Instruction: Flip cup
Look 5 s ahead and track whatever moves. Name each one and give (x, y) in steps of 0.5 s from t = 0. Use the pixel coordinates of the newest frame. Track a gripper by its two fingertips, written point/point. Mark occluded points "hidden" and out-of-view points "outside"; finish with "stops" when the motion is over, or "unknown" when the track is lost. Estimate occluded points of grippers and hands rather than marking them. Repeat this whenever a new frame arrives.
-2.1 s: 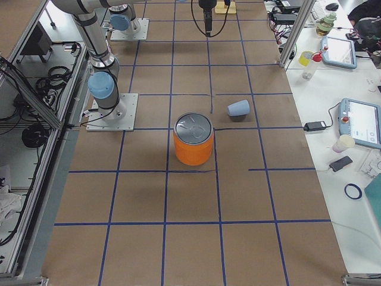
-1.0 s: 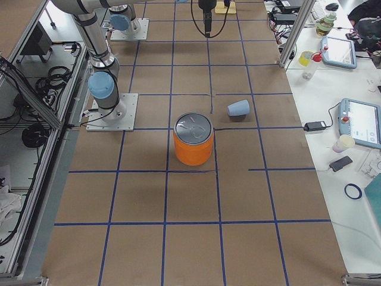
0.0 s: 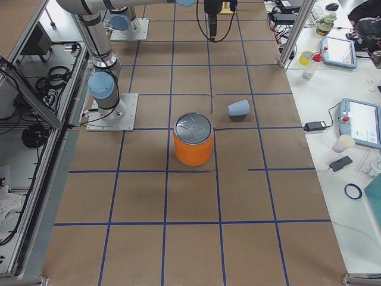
light blue cup: (239, 108) (239, 108) (239, 108) (239, 108) (237, 98) (235, 86) (228, 71) (219, 57) (217, 56) (215, 55) (213, 55)
left gripper: (213, 42)/(213, 35) (226, 67)/(227, 59) (240, 92)/(241, 82) (244, 113)/(242, 103) (243, 102)/(239, 93) (242, 90)/(235, 82) (235, 72)/(225, 67) (225, 56)/(213, 54) (223, 55)/(211, 54) (220, 54)/(208, 54) (218, 51)/(205, 52)

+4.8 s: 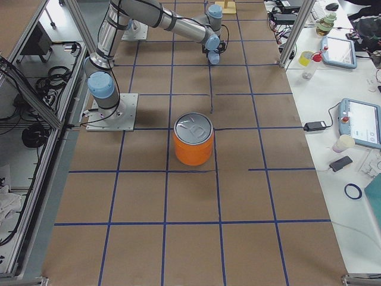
left gripper: (219, 54)/(207, 54) (217, 46)/(202, 47) (214, 39)/(197, 39) (210, 41)/(195, 38) (207, 42)/(192, 36) (203, 43)/(192, 34) (200, 44)/(194, 34) (199, 43)/(196, 35) (198, 42)/(197, 37) stops
right gripper: outside outside outside outside (217, 36)/(217, 38) (217, 39)/(216, 41) (217, 44)/(216, 46) (216, 44)/(215, 47) (215, 45)/(215, 48) (214, 48)/(213, 50) (215, 49)/(214, 49)

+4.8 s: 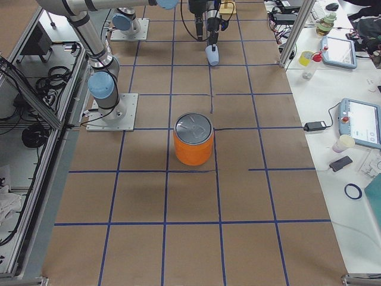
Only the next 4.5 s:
light blue cup: (213, 55) (216, 49) (219, 42) (222, 35) (224, 25) (227, 16) (226, 19) stops
right gripper: (214, 51)/(213, 51) (217, 45)/(216, 45) (220, 39)/(219, 38) (223, 33)/(222, 31) (225, 25)/(225, 23) (227, 18)/(227, 16) (227, 21)/(227, 18) (227, 23)/(227, 19) outside outside

